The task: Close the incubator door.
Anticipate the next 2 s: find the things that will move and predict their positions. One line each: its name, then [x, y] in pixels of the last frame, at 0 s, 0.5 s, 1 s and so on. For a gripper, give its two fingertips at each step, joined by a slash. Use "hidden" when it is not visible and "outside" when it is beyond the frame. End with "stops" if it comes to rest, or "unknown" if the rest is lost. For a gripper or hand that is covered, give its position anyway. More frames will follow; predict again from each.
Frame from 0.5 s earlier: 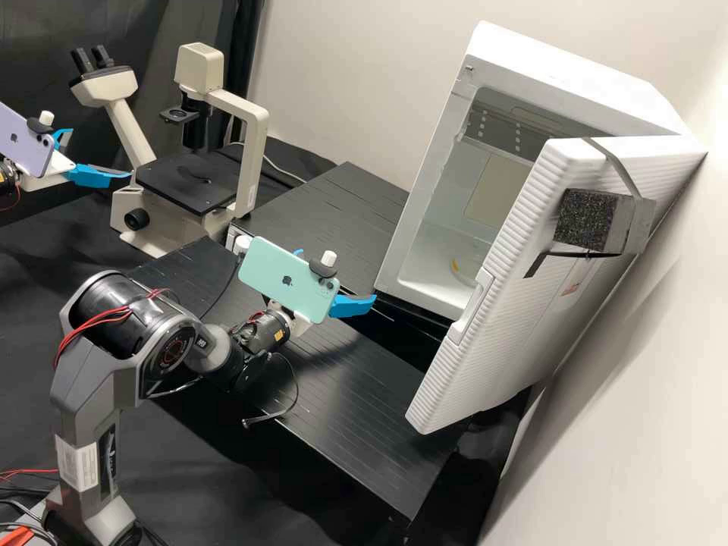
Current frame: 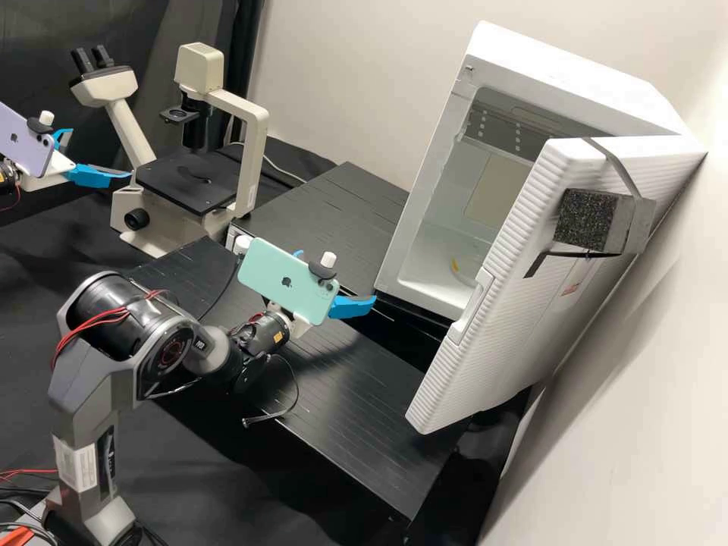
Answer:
right gripper: [304, 250]/[377, 297] [323, 228]/[407, 292] [378, 250]/[461, 355] [421, 296]/[491, 398] [417, 284]/[482, 385]

